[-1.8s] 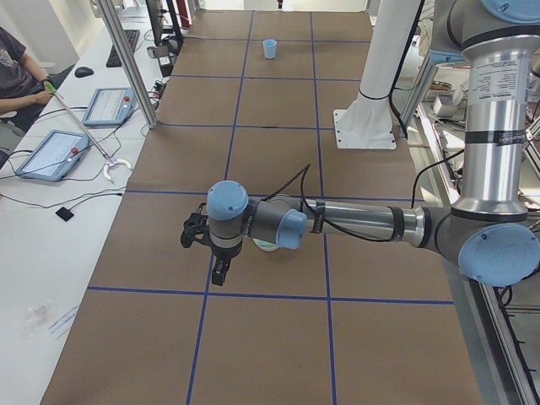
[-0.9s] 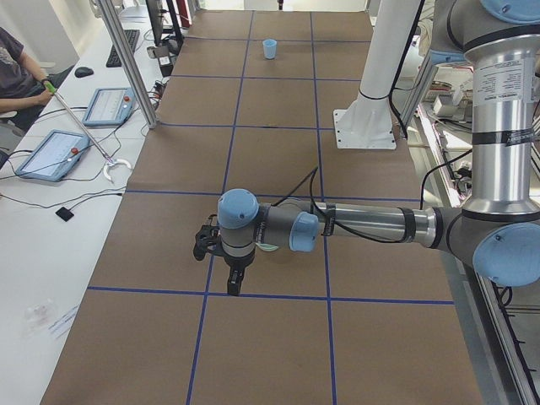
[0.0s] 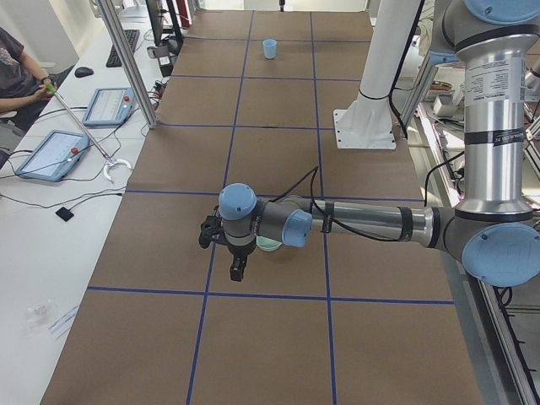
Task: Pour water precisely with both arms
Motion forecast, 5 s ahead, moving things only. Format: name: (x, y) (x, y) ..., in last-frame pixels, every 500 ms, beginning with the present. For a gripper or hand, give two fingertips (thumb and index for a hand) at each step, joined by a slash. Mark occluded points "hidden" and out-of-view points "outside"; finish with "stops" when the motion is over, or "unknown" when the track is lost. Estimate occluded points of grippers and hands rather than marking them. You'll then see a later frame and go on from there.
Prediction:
pale green bowl: (268, 239) (268, 239) (268, 239) (268, 239) (269, 232) (269, 224) (266, 183) (263, 137) (265, 122) (268, 120) (272, 117)
hand on the left: (46, 86)/(51, 90) (38, 82)/(39, 81) (31, 79)/(29, 74) (32, 81)/(29, 76) (32, 82)/(30, 77) stops
hand on the right: (50, 87)/(54, 92) (41, 93)/(42, 99) (34, 98)/(32, 105) (36, 99)/(35, 105) stops
robot's left gripper: (240, 277)/(247, 250) (251, 257)/(258, 233) (267, 253)/(274, 231) (271, 259)/(276, 238) (272, 256)/(276, 241) (271, 235)/(271, 235) (254, 194)/(254, 193) (259, 146)/(259, 146) (269, 125)/(269, 125) stops

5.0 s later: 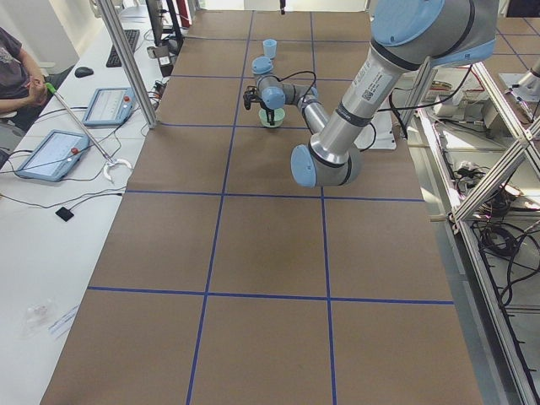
hand on the left: (35, 83)/(34, 78) (39, 83)/(40, 82) (42, 84)/(46, 86) (44, 86)/(49, 89) stops
robot's left gripper: (272, 125)/(272, 125) (272, 126)/(272, 125) (271, 129)/(271, 119) (266, 124)/(267, 109) (265, 130)/(265, 114) (263, 132)/(262, 116) (260, 132)/(259, 116) stops
robot's right gripper: (284, 14)/(282, 9) (284, 14)/(282, 9) (283, 14)/(282, 9) (281, 13)/(279, 7) (278, 14)/(274, 8) (280, 17)/(273, 11) (287, 20)/(278, 17) (286, 28)/(278, 25) (283, 42)/(275, 38) (281, 45)/(273, 40) (278, 46)/(270, 41)

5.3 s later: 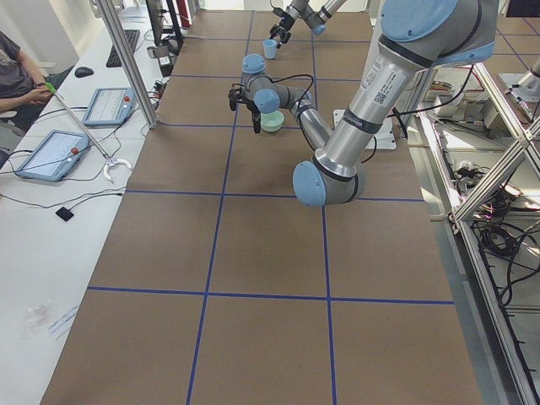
light blue cup: (269, 49) (269, 49) (269, 49) (269, 49) (269, 49) (269, 49) (269, 49) (268, 50) (264, 56) (260, 61) (260, 69)
robot's left gripper: (257, 133)/(256, 117) (256, 134)/(255, 118) (256, 136)/(256, 119) (256, 136)/(255, 120) (256, 136)/(255, 120) (256, 136)/(255, 119) (257, 135)/(256, 118) (257, 135)/(256, 118) (253, 141)/(254, 124) (244, 160)/(247, 144) (234, 179)/(239, 162)
robot's right gripper: (277, 48)/(269, 42) (277, 51)/(269, 45) (275, 52)/(268, 46) (274, 52)/(267, 46) (273, 53)/(266, 47) (273, 54)/(266, 48) (273, 54)/(267, 49) (273, 54)/(266, 49) (269, 56)/(262, 51) (259, 61)/(253, 56) (265, 77)/(258, 72)

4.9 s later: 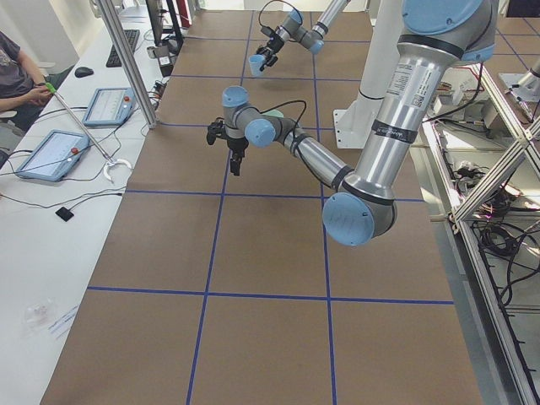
light blue cup: (256, 65) (269, 81) (279, 95) (281, 95) (281, 96) (279, 95) (277, 94) stops
robot's left gripper: (237, 175)/(242, 158) (229, 189)/(234, 171) (225, 195)/(231, 177) (224, 201)/(230, 183) (224, 212)/(231, 194) (225, 217)/(232, 198) (223, 215)/(229, 194) stops
robot's right gripper: (261, 72)/(255, 66) (278, 92)/(270, 86) (286, 103)/(277, 96) (288, 105)/(279, 97) (288, 105)/(279, 97) (287, 105)/(278, 96) (284, 103)/(275, 93) stops

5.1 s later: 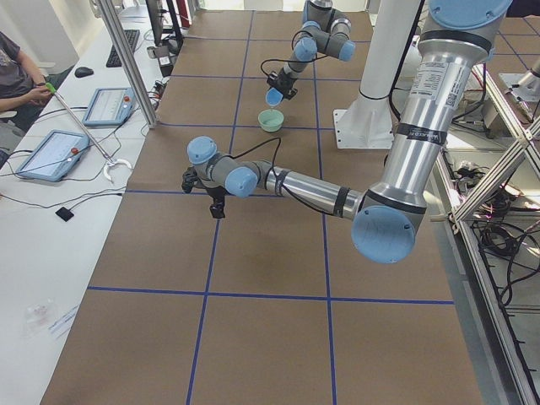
light blue cup: (274, 97) (274, 99) (273, 99) (273, 98) (273, 97) (271, 88) (270, 79) (269, 69) (270, 58) (271, 47) (271, 42)
robot's left gripper: (222, 216)/(229, 195) (223, 216)/(229, 195) (223, 217)/(229, 195) (223, 216)/(229, 195) (222, 216)/(228, 195) (222, 215)/(228, 194) (221, 215)/(227, 193) (219, 210)/(226, 189) (217, 206)/(223, 185) stops
robot's right gripper: (283, 101)/(272, 93) (282, 102)/(272, 94) (282, 102)/(271, 94) (282, 102)/(271, 94) (280, 103)/(270, 95) (280, 102)/(270, 93) (279, 95)/(271, 87) (274, 76)/(267, 70) (271, 59)/(265, 53) (273, 49)/(268, 45) (276, 47)/(270, 42)

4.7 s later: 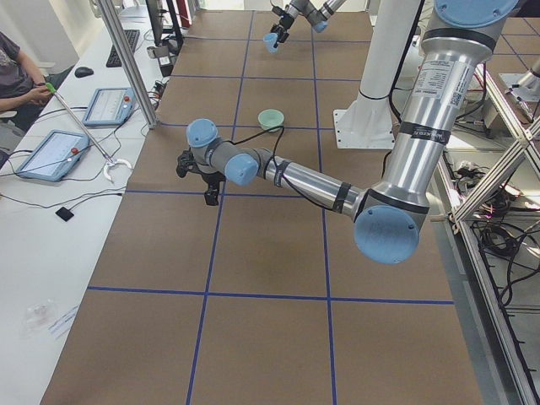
robot's right gripper: (275, 47)/(269, 43) (276, 46)/(271, 41) (273, 45)/(268, 41) (274, 50)/(268, 46) (275, 54)/(269, 50) (275, 55)/(269, 51) (278, 54)/(269, 49) (284, 49)/(275, 44) (288, 42)/(279, 37) (278, 29)/(271, 25) (264, 26)/(259, 21)

